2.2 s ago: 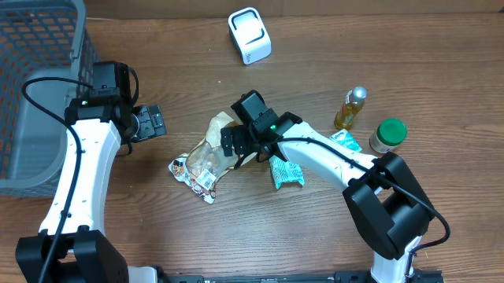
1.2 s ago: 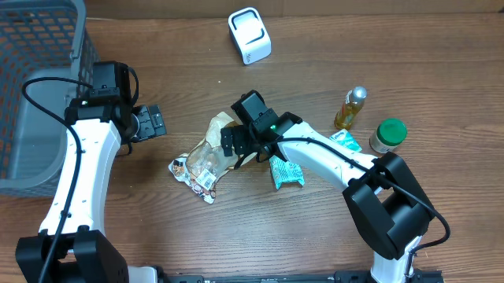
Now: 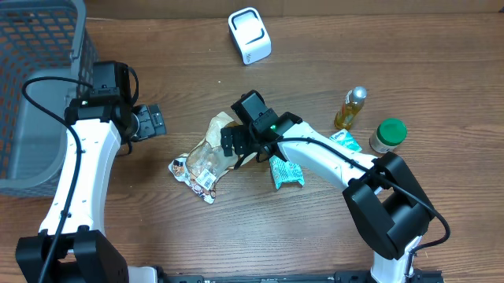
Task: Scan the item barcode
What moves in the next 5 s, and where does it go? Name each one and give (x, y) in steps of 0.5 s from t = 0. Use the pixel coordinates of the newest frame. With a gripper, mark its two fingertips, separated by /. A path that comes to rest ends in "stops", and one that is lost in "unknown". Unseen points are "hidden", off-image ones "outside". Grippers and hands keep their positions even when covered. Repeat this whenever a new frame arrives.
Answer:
tan and brown snack pouch: (211, 157) (211, 157) (211, 157) (210, 159) (208, 162) (206, 164) (202, 166) (199, 168) (195, 171) stops
robot's left gripper: (116, 139)/(156, 126) (164, 139)/(164, 139) (192, 163)/(192, 163) (193, 164)/(193, 163) (192, 163)/(192, 163) (192, 163)/(192, 163) (192, 163)/(192, 163) (178, 142)/(178, 142) (121, 122)/(160, 110) stops
robot's right gripper: (225, 144)/(259, 138) (220, 138)/(253, 132) (216, 142)/(235, 131) (218, 150)/(238, 139) (209, 162)/(225, 154) (208, 164)/(220, 160) (208, 167)/(212, 167) (208, 168)/(208, 168) stops

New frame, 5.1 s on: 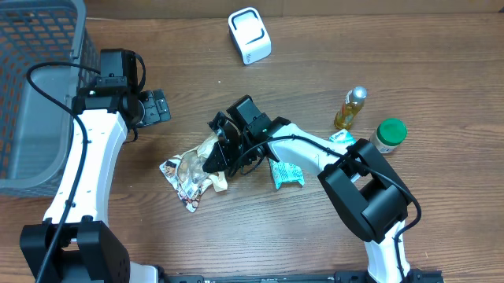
tan and brown snack pouch: (194, 171) (195, 171) (195, 171) (204, 164) (210, 160) (211, 161) (211, 160) (220, 96) hidden hidden hidden
robot's right gripper: (207, 169)/(207, 169) (206, 168)/(206, 168) (206, 168)/(206, 168) (213, 165)/(213, 165) (224, 160)/(224, 160) (224, 160)/(224, 160) (224, 160)/(224, 160) (234, 101)/(234, 101) (252, 26)/(252, 26) (252, 12)/(252, 12) (248, 4)/(248, 4)

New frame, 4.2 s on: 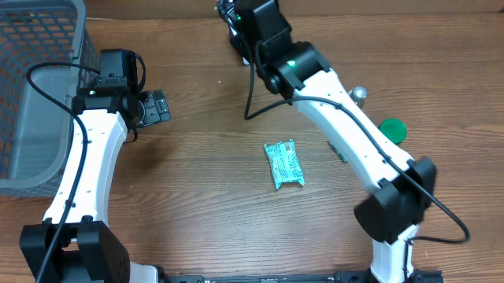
tan and brown snack pouch: hidden hidden (248, 17) hidden hidden hidden (240, 134) (245, 153) stops
robot's right gripper: (253, 18)/(253, 18) (250, 2)/(250, 2) (249, 10)/(249, 10) (251, 17)/(251, 17) (245, 29)/(245, 29) (246, 46)/(246, 46) (249, 127)/(249, 127) (252, 143)/(264, 140) (257, 119)/(292, 112) (250, 102)/(285, 97) (250, 101)/(285, 97)

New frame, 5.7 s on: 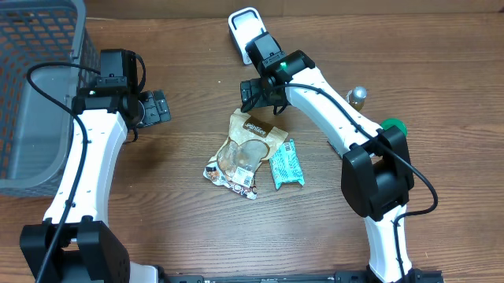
robot's left gripper: (120, 123)/(160, 111) (143, 137)/(178, 126) (158, 152)/(190, 145) (160, 166)/(192, 162) (158, 180)/(191, 175) (150, 195)/(184, 188) (141, 179)/(178, 174) (133, 170)/(172, 165) stops

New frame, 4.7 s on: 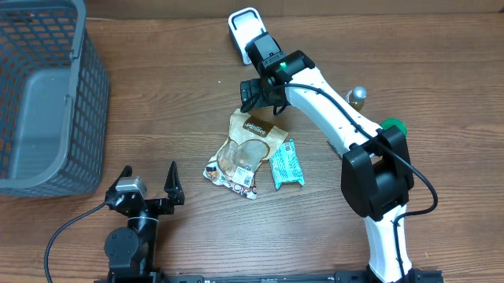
robot's right gripper: (250, 101)/(285, 97) (250, 101)/(285, 97) (250, 101)/(285, 97) (236, 87)/(276, 80) (294, 77)/(340, 75) (313, 110)/(357, 108) (341, 144)/(382, 145) (352, 144)/(394, 138) (344, 158)/(385, 146) (339, 167)/(379, 155) (339, 167)/(379, 155)

